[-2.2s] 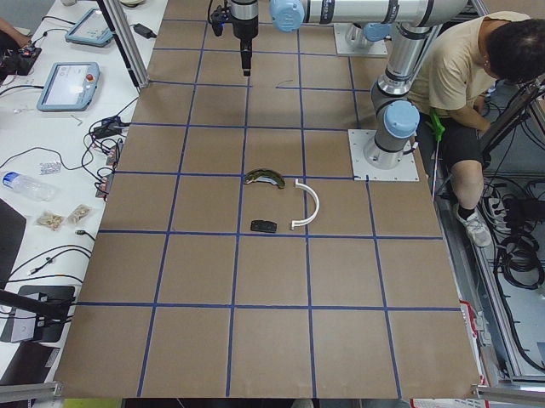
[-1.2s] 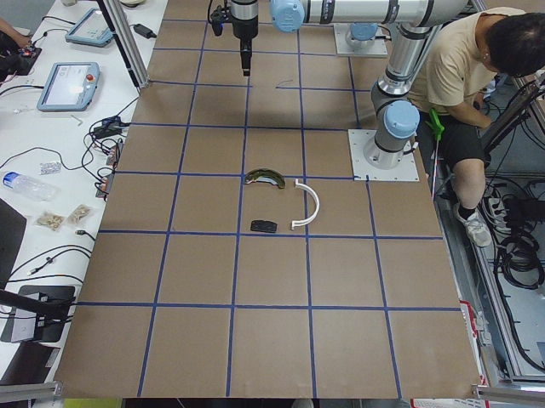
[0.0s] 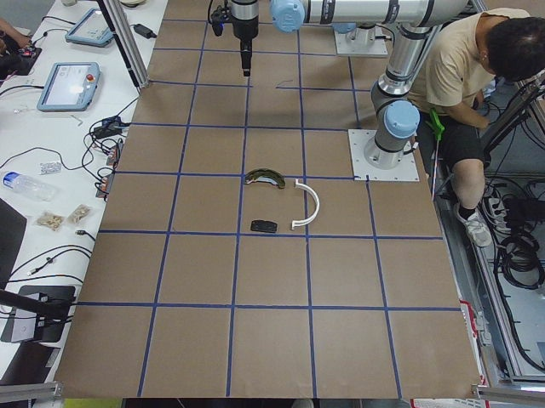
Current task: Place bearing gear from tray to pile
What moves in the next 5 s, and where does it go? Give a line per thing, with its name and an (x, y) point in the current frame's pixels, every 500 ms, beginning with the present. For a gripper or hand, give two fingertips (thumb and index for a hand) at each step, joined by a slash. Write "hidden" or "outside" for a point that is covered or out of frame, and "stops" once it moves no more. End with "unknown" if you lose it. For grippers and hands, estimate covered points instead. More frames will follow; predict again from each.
hand on the left: (490, 122)/(493, 128) (478, 121)/(477, 128) (466, 121)/(461, 128) (455, 120)/(449, 129) (446, 120)/(441, 129) (446, 106)/(440, 117) (450, 95)/(445, 106) (455, 88)/(450, 100) (457, 83)/(451, 95) (459, 78)/(451, 90) (460, 74)/(454, 87)
hand on the right: (475, 104)/(477, 109) (476, 107)/(477, 113) (476, 111)/(478, 118) (478, 111)/(481, 118) (483, 108)/(487, 115) (472, 104)/(472, 112) (462, 101)/(458, 109) (456, 98)/(451, 106) (454, 95)/(449, 104) (452, 94)/(448, 101) (455, 106)/(450, 112)
robot's right gripper: outside outside outside outside outside outside (227, 37)/(227, 34) (245, 80)/(246, 76) (259, 93)/(260, 86) (241, 59)/(243, 47) (238, 8)/outside

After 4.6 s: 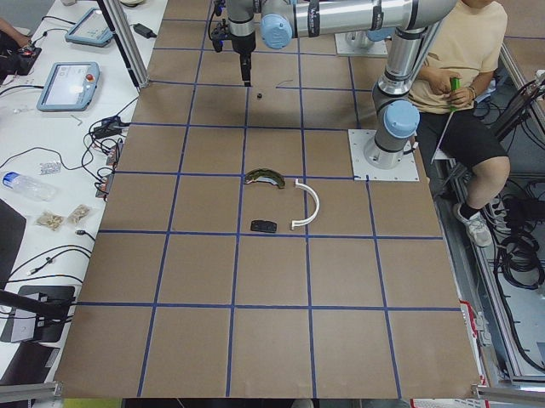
small black bearing gear: (259, 96) (259, 96) (259, 96) (259, 96) (259, 96) (259, 96) (256, 96) (241, 96) (233, 105) (239, 142) (248, 166)
hand on the left: (459, 77)/(451, 89) (460, 74)/(454, 87) (461, 70)/(457, 84) (458, 74)/(454, 88) (456, 78)/(452, 91) (454, 79)/(450, 92) (452, 80)/(448, 93) (451, 79)/(446, 92) stops
hand on the right: (452, 94)/(448, 101) (455, 107)/(451, 113) (458, 121)/(453, 126) (458, 124)/(457, 130) stops
robot's left gripper: (248, 87)/(248, 71) (248, 86)/(250, 71) (253, 93)/(256, 79) (257, 99)/(260, 85) (255, 102)/(258, 89) (256, 101)/(257, 93) (255, 100)/(256, 96) (242, 93)/(243, 89) (226, 109)/(227, 105) (235, 152)/(236, 147) (247, 176)/(247, 171)
robot's right gripper: (239, 53)/(241, 41) (239, 5)/outside outside outside outside outside outside outside (240, 11)/(239, 8) (245, 55)/(245, 52) (267, 90)/(267, 87)

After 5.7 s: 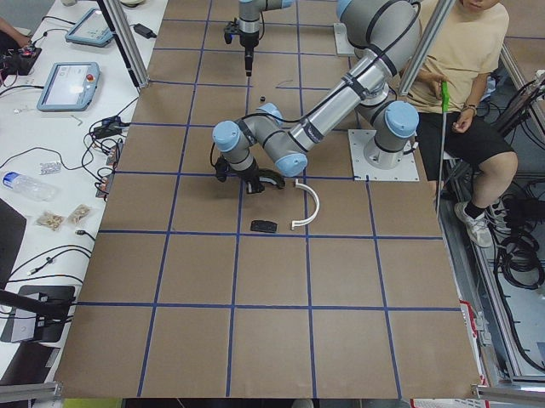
small black bearing gear: (262, 99) (262, 99) (262, 99) (262, 99) (262, 99) (262, 99) (262, 99) (262, 99) (260, 99) (252, 97) (244, 96)
hand on the left: (446, 80)/(442, 98) (448, 91)/(444, 106) (449, 102)/(445, 114) (449, 121)/(444, 132) (450, 137)/(443, 147) (450, 140)/(443, 150) (448, 141)/(441, 151) stops
robot's left gripper: (259, 192)/(259, 187) (261, 194)/(261, 189) (255, 197)/(255, 179) (230, 150)/(232, 131) (236, 103)/(238, 88) (248, 95)/(250, 80) (255, 104)/(256, 89) (260, 105)/(261, 91) (260, 106)/(261, 93) (261, 104)/(261, 99) (248, 99)/(249, 95)
robot's right gripper: (252, 81)/(252, 70) (237, 20)/(237, 8) outside outside outside outside stops

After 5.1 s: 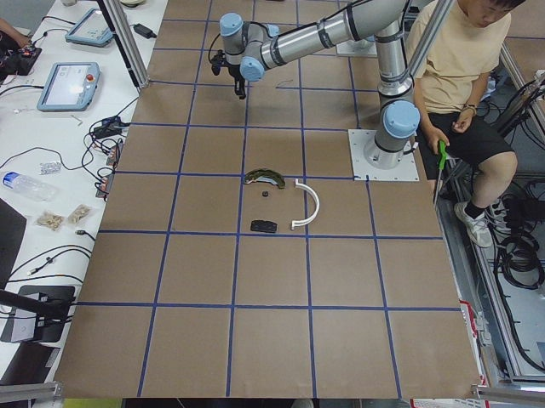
small black bearing gear: (243, 95) (235, 122) (234, 148) (245, 174) (254, 196) (259, 197) (263, 198) stops
robot's left gripper: (244, 99)/(244, 96) (229, 117)/(230, 113) (233, 157)/(234, 152) (247, 192)/(247, 187) (257, 199)/(257, 194) (263, 198)/(263, 193) (265, 200)/(266, 195) (265, 202)/(266, 195) (260, 205)/(262, 186) (242, 173)/(245, 152) (236, 121)/(238, 102)

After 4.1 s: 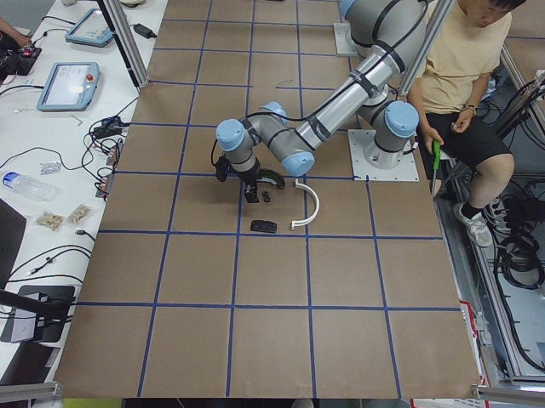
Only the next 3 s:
hand on the left: (442, 143)/(431, 153) (447, 142)/(437, 153) (451, 142)/(442, 153) (446, 142)/(436, 153) (441, 143)/(431, 153) stops
robot's left gripper: (258, 202)/(260, 180) (238, 157)/(241, 137) (237, 108)/(239, 90) (245, 81)/(249, 63) (249, 77)/(254, 59) stops

